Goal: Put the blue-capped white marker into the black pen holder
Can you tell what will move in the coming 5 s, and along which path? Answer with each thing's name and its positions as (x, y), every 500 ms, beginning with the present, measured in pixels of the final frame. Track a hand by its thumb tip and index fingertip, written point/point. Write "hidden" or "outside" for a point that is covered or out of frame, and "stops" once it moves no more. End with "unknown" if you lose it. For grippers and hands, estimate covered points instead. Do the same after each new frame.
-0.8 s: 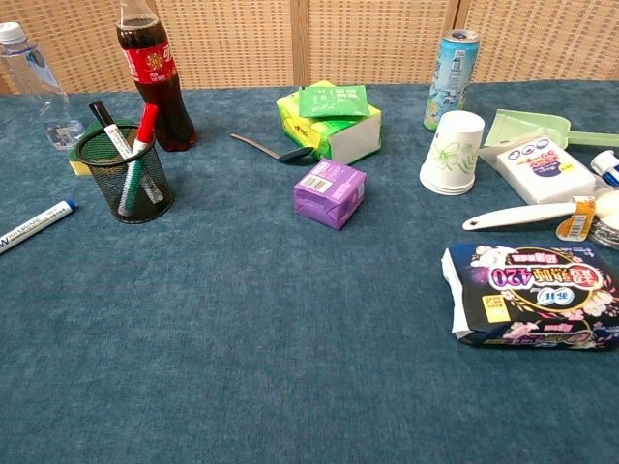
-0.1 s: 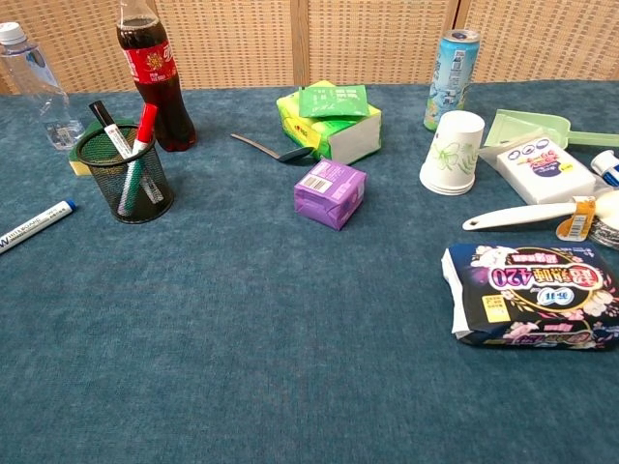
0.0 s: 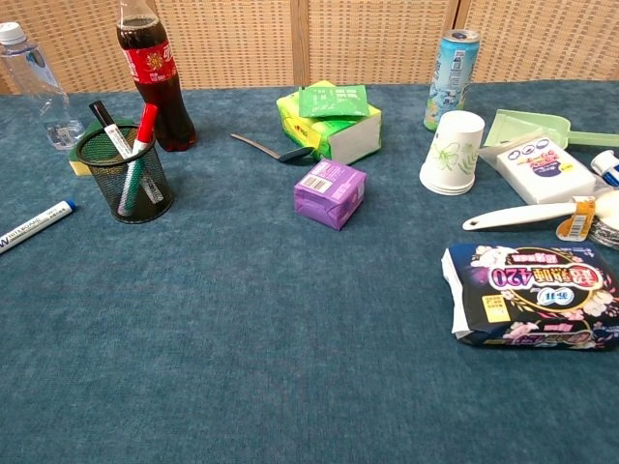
blue-capped white marker: (25, 231) (25, 231) (25, 231) (25, 231) (25, 231) (32, 233) (35, 239) (31, 243) stops
black mesh pen holder: (126, 174) (126, 174) (126, 174) (126, 174) (126, 174) (126, 174) (134, 172) stops
red-capped marker: (137, 160) (137, 160) (137, 160) (137, 160) (137, 160) (137, 160) (147, 157) stops
five-fingered robot hand: outside outside outside (2, 212)/(14, 189) (16, 223)/(28, 200) (44, 236)/(57, 212) (82, 245)/(96, 221) (82, 251)/(95, 225) (63, 249)/(77, 223) (63, 246)/(71, 226) (65, 243)/(70, 227)

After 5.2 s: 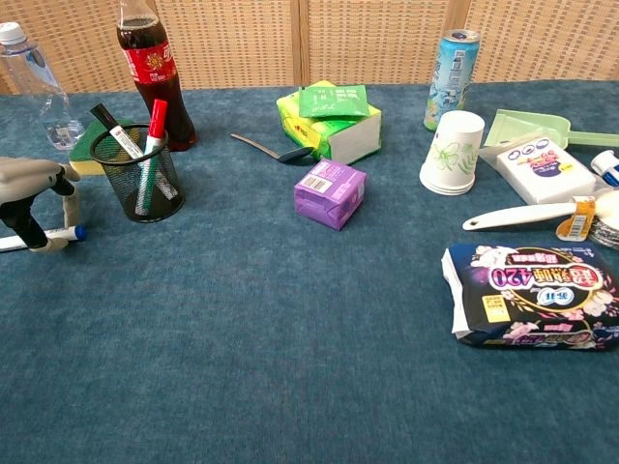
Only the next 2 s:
blue-capped white marker: (29, 240) (49, 211) (49, 153) (70, 85) (106, 84)
five-fingered robot hand: (66, 242)/(72, 226) (71, 201)/(78, 180) (60, 137)/(65, 106) (70, 61)/(68, 26) (101, 58)/(98, 20)

